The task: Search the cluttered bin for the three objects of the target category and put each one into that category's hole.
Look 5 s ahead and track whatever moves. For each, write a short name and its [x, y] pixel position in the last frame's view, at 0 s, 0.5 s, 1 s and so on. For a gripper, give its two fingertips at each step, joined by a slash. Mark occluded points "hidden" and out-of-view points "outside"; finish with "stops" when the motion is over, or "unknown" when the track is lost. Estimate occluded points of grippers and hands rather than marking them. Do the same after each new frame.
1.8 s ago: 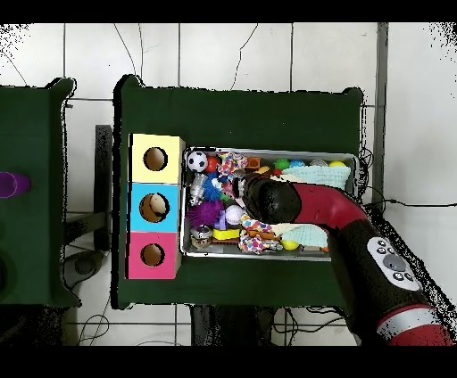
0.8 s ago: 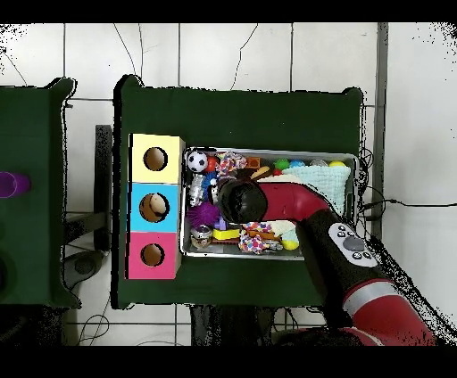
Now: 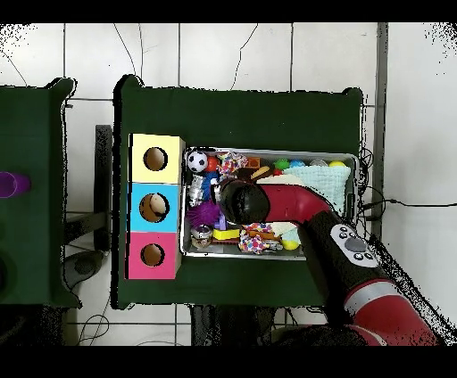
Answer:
gripper: [219, 187]/[232, 184] [220, 187]/[233, 184] [228, 184]/[230, 184] [231, 184]/[231, 184] [231, 184]/[231, 184] [224, 185]/[236, 182] [224, 184]/[236, 181] [224, 184]/[236, 181] [225, 184]/[238, 181] [226, 184]/[239, 181] [237, 180]/[237, 180]

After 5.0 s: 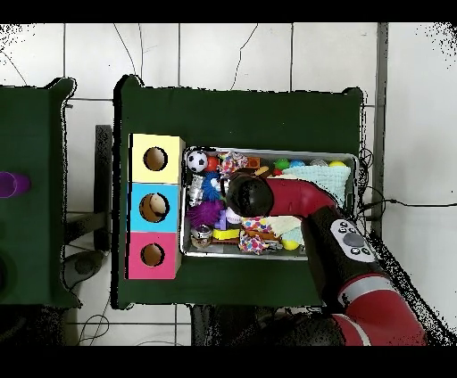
gripper: [237, 180]/[237, 180] [237, 180]/[237, 180] [238, 180]/[238, 180] [237, 181]/[237, 181] [236, 179]/[236, 179] [233, 181]/[233, 181] [226, 185]/[226, 185] [220, 187]/[220, 187] [211, 189]/[211, 189] [198, 200]/[198, 200] [195, 203]/[195, 203]

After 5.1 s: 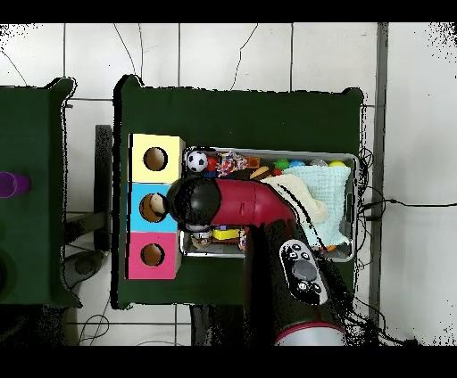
gripper: [195, 203]/[195, 203] [186, 209]/[186, 209] [175, 210]/[175, 210] [159, 210]/[159, 210] [151, 205]/[151, 205] [148, 206]/[148, 206] [143, 209]/[143, 209] [143, 210]/[143, 210] [146, 210]/[146, 210] [161, 210]/[161, 210] [157, 210]/[173, 211]

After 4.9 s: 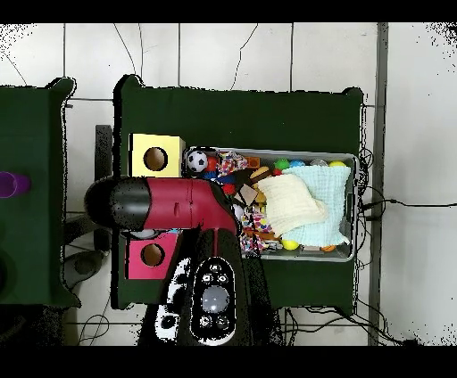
gripper: [157, 210]/[173, 210] [158, 212]/[174, 212] [158, 212]/[174, 212] [172, 205]/[188, 206] [195, 199]/[210, 202] [197, 203]/[212, 206] [196, 201]/[210, 204] [193, 199]/[206, 202] [199, 208]/[211, 211] [200, 205]/[212, 208] [200, 205]/[212, 206]

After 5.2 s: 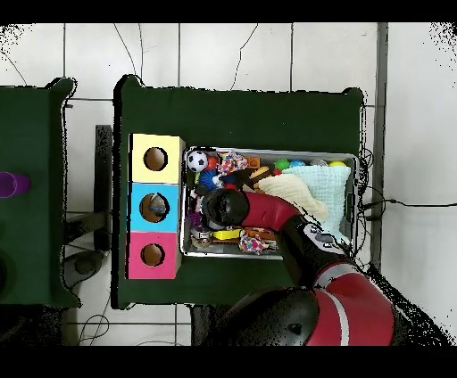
gripper: [200, 205]/[212, 207] [197, 203]/[210, 204] [197, 202]/[211, 202] [206, 202]/[220, 201] [227, 207]/[240, 208] [246, 218]/[259, 219] [249, 224]/[262, 226] [247, 224]/[260, 225] [245, 221]/[258, 222] [246, 219]/[260, 220] [248, 218]/[261, 219]

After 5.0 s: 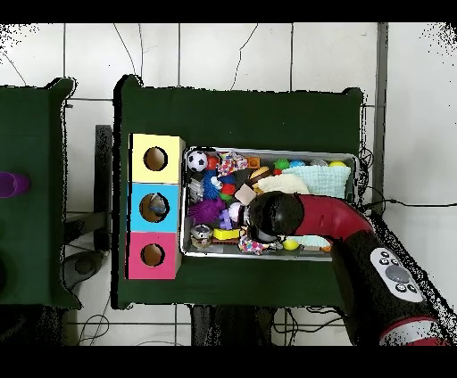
polka-dot cloth: [232, 164] [232, 164] [232, 164] [232, 164] [232, 164] [232, 164] [232, 164] [232, 164] [232, 164] [246, 171] [239, 171]
gripper: [247, 218]/[261, 219] [256, 216]/[269, 218] [258, 211]/[270, 213] [258, 209]/[270, 211] [260, 212]/[272, 214] [261, 206]/[274, 207] [252, 186]/[267, 186] [259, 173]/[274, 172] [266, 166]/[279, 165] [267, 164]/[280, 164] [262, 163]/[275, 163]

